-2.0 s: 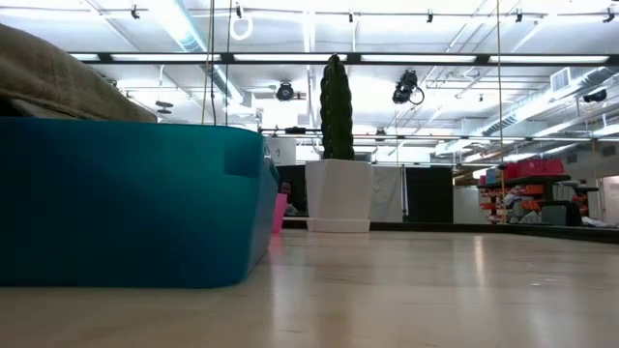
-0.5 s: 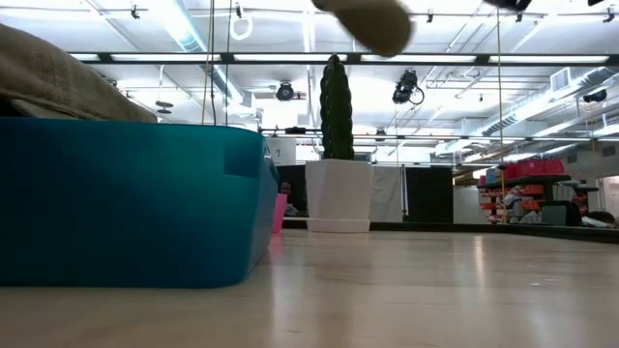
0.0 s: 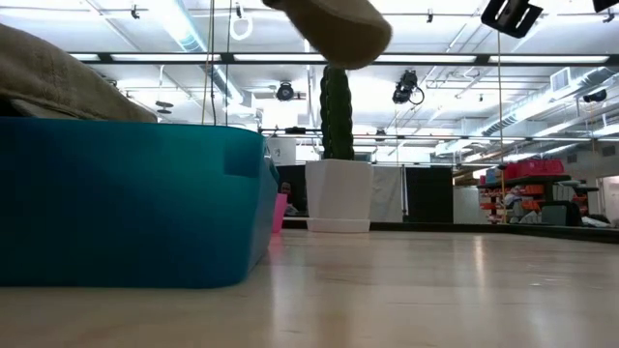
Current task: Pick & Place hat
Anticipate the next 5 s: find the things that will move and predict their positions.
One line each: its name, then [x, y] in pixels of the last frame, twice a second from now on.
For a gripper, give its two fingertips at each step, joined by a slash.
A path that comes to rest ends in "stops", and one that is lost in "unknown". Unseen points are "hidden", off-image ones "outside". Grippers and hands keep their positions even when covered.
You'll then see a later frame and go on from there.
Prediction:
beige fabric cap: [276, 0] [179, 0] [133, 44] [125, 65] [126, 69] [104, 72] [87, 79] [84, 81] [71, 91] [59, 101] [57, 104]
robot's left gripper: outside outside outside outside [218, 30]/[222, 26] [155, 54]/[159, 51] [102, 64]/[134, 47] [36, 60]/[90, 39] outside/[25, 78] outside/[11, 131] [5, 136]/[30, 137]

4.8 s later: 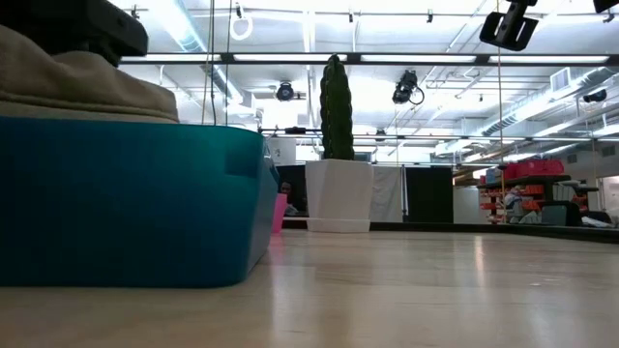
beige fabric cap: [53, 108] [64, 98] stops
robot's left gripper: outside/[11, 152] outside/[7, 64] outside outside outside outside outside outside outside outside [162, 0]/[162, 0]

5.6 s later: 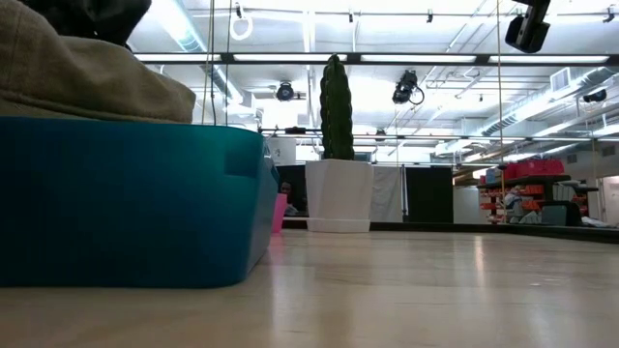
robot's left gripper: outside [164, 67]/[164, 67] [159, 88]/[159, 88] [161, 86]/[160, 85] stops
robot's right gripper: outside outside outside outside outside outside outside outside [515, 45]/[515, 45] [500, 84]/[500, 84] [495, 100]/[495, 100]

